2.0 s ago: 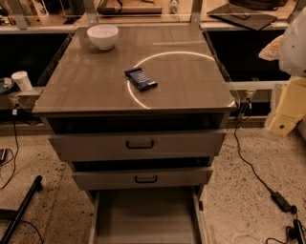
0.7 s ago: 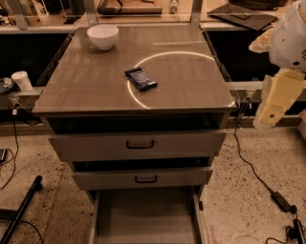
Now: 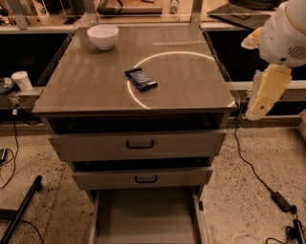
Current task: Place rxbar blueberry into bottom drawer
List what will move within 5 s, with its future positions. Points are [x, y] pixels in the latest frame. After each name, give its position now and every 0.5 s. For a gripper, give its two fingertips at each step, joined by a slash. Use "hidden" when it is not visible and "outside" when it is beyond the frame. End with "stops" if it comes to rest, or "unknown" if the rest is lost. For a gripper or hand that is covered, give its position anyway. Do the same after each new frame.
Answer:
robot gripper with yellow fingers: [252, 118]/[242, 45] [246, 110]/[235, 42] [239, 101]/[226, 38] [232, 95]/[218, 35] [222, 90]/[207, 34] [212, 89]/[197, 35] [198, 88]/[184, 36] [189, 89]/[177, 37] [183, 90]/[175, 36] [178, 89]/[176, 36] [175, 89]/[175, 36]

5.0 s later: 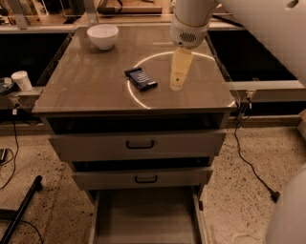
robot gripper with yellow fingers: [175, 89]/[175, 36] [174, 88]/[175, 35] [167, 86]/[169, 33] [159, 86]/[162, 36] [152, 91]/[154, 42] [149, 92]/[151, 44] [154, 94]/[156, 49] [158, 93]/[159, 51] [154, 91]/[155, 51] [148, 89]/[149, 50] [145, 89]/[145, 50]

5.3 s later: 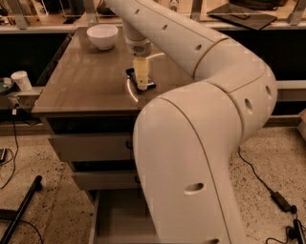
dark blue rxbar: [141, 79] [143, 79] [145, 77] [147, 69] [148, 66] [148, 65] [145, 64] [145, 62] [145, 58] [145, 54] [146, 48]
robot gripper with yellow fingers: [142, 89]/[142, 51] [140, 90]/[140, 53] [141, 89]/[141, 56] [143, 77]/[144, 61] [143, 73]/[144, 62] [143, 71]/[144, 61] [141, 68]/[142, 60] [142, 65]/[143, 57] [142, 61]/[143, 54] [142, 56]/[144, 50] [143, 51]/[145, 45]

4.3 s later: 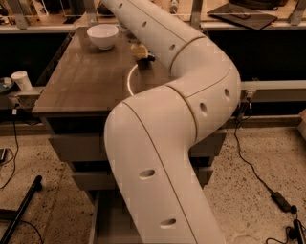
dark blue rxbar: [145, 55] [146, 50] [148, 46] [152, 44] [157, 45] [162, 48] [166, 51] [171, 55] [174, 56] [175, 58] [177, 59]
robot gripper with yellow fingers: [142, 58]/[144, 52] [143, 53]/[145, 47] [145, 49]/[147, 43] [148, 47]/[150, 41] [153, 49]/[155, 42] [158, 51]/[160, 45] [162, 55]/[165, 48] [167, 58]/[170, 51] [169, 60]/[173, 52] [170, 62]/[174, 54] [172, 63]/[175, 55]

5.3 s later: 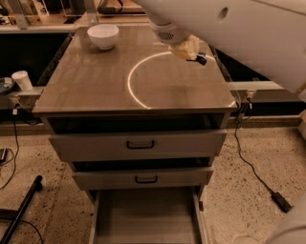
dark blue rxbar: [197, 54] [215, 47] [223, 42] [217, 46] [220, 58] [233, 67] [256, 74] [250, 73] [247, 75] [247, 78] [241, 80]
robot gripper with yellow fingers: [191, 58]/[196, 50] [209, 51]/[213, 44] [217, 47]/[221, 39] [211, 51]/[215, 43] [214, 62]/[219, 54] [228, 71]/[230, 63] [256, 79]/[250, 69] [252, 78]/[245, 67] [250, 78]/[244, 68] [249, 80]/[244, 69] [244, 81]/[239, 71]

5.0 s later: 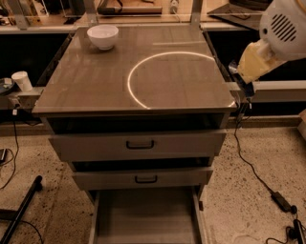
dark blue rxbar: [241, 80] [238, 87] [241, 98] [247, 110] [249, 122] [249, 133] [249, 141] [243, 152] [239, 162] [236, 171] [233, 181]
robot gripper with yellow fingers: [244, 81]/[239, 71] [240, 88]/[235, 78] [244, 100]/[238, 90] [249, 113]/[243, 102] [251, 127]/[244, 116] [251, 138]/[244, 127] [251, 146]/[243, 136] [245, 157]/[238, 147] [241, 167]/[235, 157] [238, 176]/[233, 167] [235, 186]/[231, 176]

